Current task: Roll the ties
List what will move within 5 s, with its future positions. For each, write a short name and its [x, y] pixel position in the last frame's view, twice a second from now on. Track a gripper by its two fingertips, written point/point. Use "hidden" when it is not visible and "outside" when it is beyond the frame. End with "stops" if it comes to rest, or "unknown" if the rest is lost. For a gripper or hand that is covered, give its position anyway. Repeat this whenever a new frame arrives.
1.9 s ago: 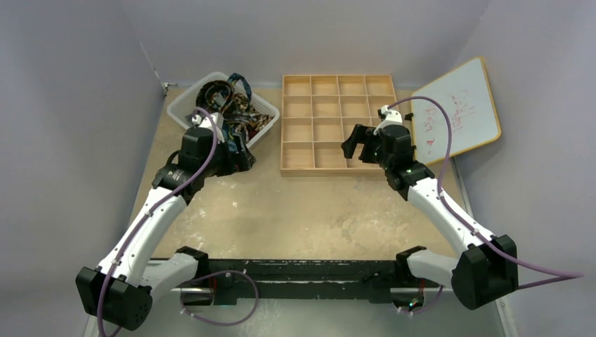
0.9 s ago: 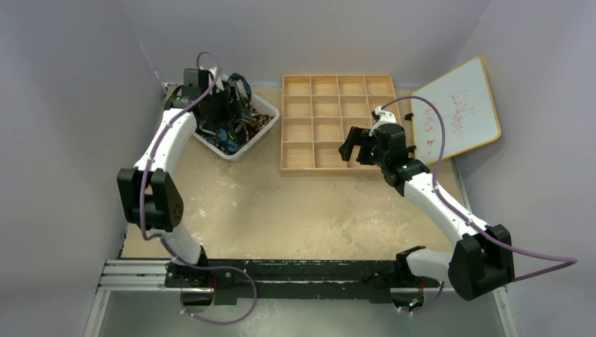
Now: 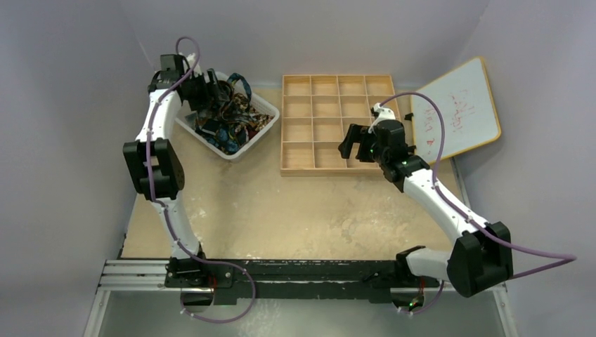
brown floral tie: [216, 96] [216, 96] [216, 96] [250, 118] [282, 162] [309, 241] [308, 230] [308, 225] [308, 224] [314, 226] [316, 225]
robot's left gripper: [213, 105]/[229, 99] [218, 108]/[231, 107] [227, 111]/[229, 111] [235, 95]/[236, 95] [308, 165]/[309, 166] [307, 211]/[318, 222] [267, 223]/[291, 224] [251, 238]/[274, 228] [249, 238]/[272, 228] [267, 233]/[290, 231] [287, 232]/[299, 232]
robot's right gripper: [340, 147]/[364, 148] [339, 147]/[364, 149] [339, 149]/[363, 150] [340, 147]/[365, 149] [348, 143]/[372, 148] [338, 162]/[360, 164] [318, 182]/[338, 180] [287, 188]/[305, 177] [285, 189]/[295, 182] [304, 183]/[304, 183] [321, 179]/[321, 179]

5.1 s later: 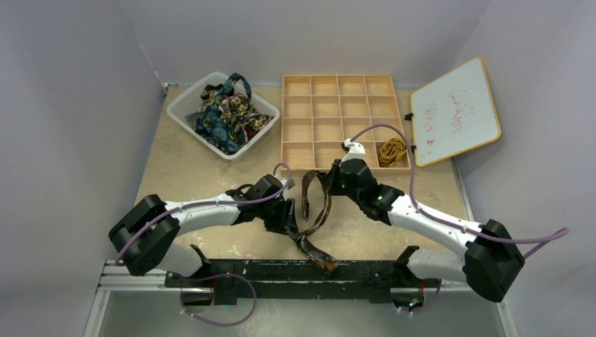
brown floral tie: [317, 224] [321, 199] [329, 209] [337, 226] [331, 225] [326, 223] [325, 225] [322, 225] [323, 215] stops
robot's left gripper: [290, 232]/[298, 233] [281, 201]/[283, 201] [257, 213]/[259, 212] [245, 216]/[247, 216] [238, 205]/[239, 204] [235, 200]/[236, 200] [241, 201]/[242, 200] [242, 199]/[243, 199] [240, 187]/[241, 186] [236, 199]/[238, 198] [235, 198]/[236, 197]
robot's right gripper: [323, 179]/[323, 179] [360, 156]/[360, 156] [374, 183]/[376, 184] [378, 162]/[395, 182] [339, 164]/[365, 166] [337, 182]/[362, 179] [334, 186]/[349, 182] [385, 158]/[385, 158] [412, 165]/[412, 165] [417, 185]/[419, 204] [400, 165]/[405, 176]

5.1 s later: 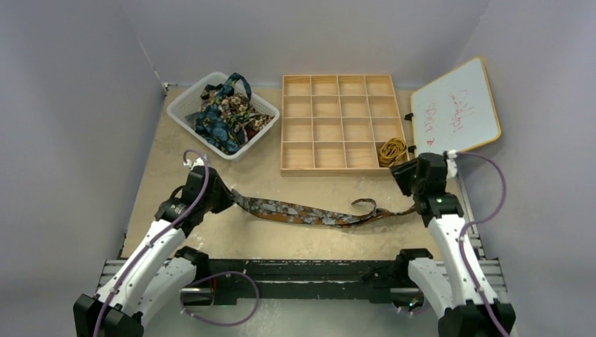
brown floral tie: [322, 218] [337, 221] stops
robot's left gripper: [235, 198]/[236, 197] [234, 198]/[235, 197] [226, 202]/[246, 192] [226, 192]/[251, 183] [229, 191]/[253, 184] stops
robot's right gripper: [391, 168]/[396, 176] [367, 194]/[372, 201] [371, 197]/[385, 211] [344, 201]/[366, 208] [356, 214]/[377, 219] [370, 197]/[385, 206] [331, 193]/[348, 200] [351, 200]/[368, 212] [371, 190]/[385, 206] [333, 200]/[350, 208] [358, 201]/[374, 214]

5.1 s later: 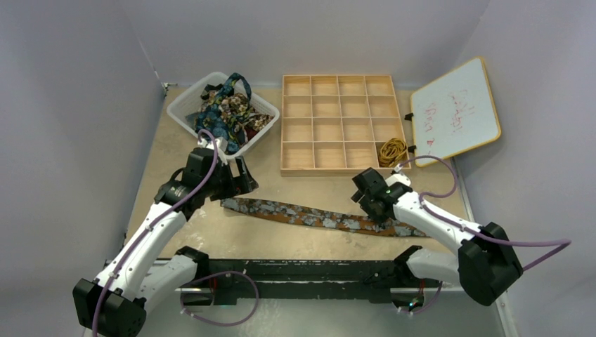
brown floral tie: [337, 221] [337, 221] [337, 221] [337, 221] [337, 221] [337, 221] [338, 221] [342, 221] [343, 222] [346, 222] [350, 223]
robot's left gripper: [233, 190]/[257, 184] [233, 190]/[257, 184] [232, 191]/[256, 185] [231, 190]/[256, 184] [231, 190]/[256, 184] [234, 191]/[258, 186] [233, 195]/[258, 187] [221, 196]/[244, 181] [221, 203]/[241, 186] [221, 205]/[240, 188] [218, 202]/[237, 184]
robot's right gripper: [359, 200]/[375, 214] [343, 199]/[360, 209] [355, 202]/[371, 216] [373, 194]/[384, 211] [386, 189]/[392, 209] [307, 202]/[324, 202] [272, 228]/[286, 205] [275, 221]/[285, 197] [272, 222]/[280, 198] [273, 221]/[278, 204] [278, 220]/[279, 214]

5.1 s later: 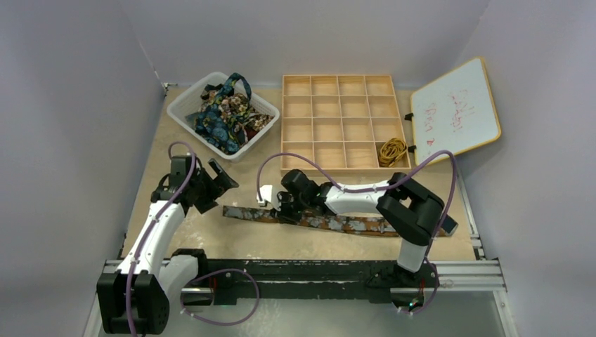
brown floral tie: [350, 223] [357, 224] [355, 222] [355, 222] [355, 222] [355, 221] [360, 215] [364, 209] stops
robot's left gripper: [218, 202]/[237, 184] [221, 205]/[240, 187] [226, 200]/[245, 185] [257, 192]/[275, 188] [274, 192]/[290, 195] [272, 191]/[290, 193] [269, 192]/[287, 194] [261, 192]/[282, 192] [231, 195]/[252, 183] [225, 203]/[243, 186] [225, 208]/[243, 190]
robot's right gripper: [280, 221]/[280, 216] [287, 214]/[287, 211] [290, 190]/[309, 173] [376, 172]/[391, 194] [396, 183]/[405, 209] [388, 193]/[396, 218] [387, 178]/[395, 202] [395, 173]/[405, 196] [360, 166]/[374, 177] [276, 211]/[287, 190] [255, 218]/[256, 196]

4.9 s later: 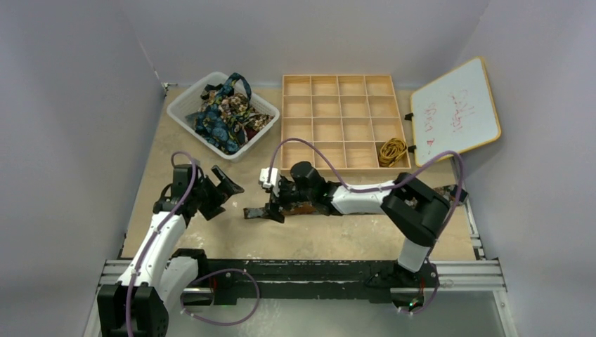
robot's left gripper: [225, 208]/[242, 189] [228, 211]/[245, 194] [234, 218]/[249, 202] [239, 220]/[252, 206] [243, 223]/[254, 213] [246, 216]/[251, 212] [249, 216]/[250, 215] [246, 216]/[247, 215] [240, 215]/[250, 207] stops
robot's right gripper: [261, 216]/[265, 193] [256, 223]/[254, 207] [259, 221]/[257, 214] [266, 221]/[265, 201] [269, 210]/[275, 193] [262, 204]/[270, 195] [265, 201]/[279, 192] [263, 200]/[278, 194] [259, 208]/[264, 206] [264, 207]/[268, 205] [271, 209]/[273, 208]

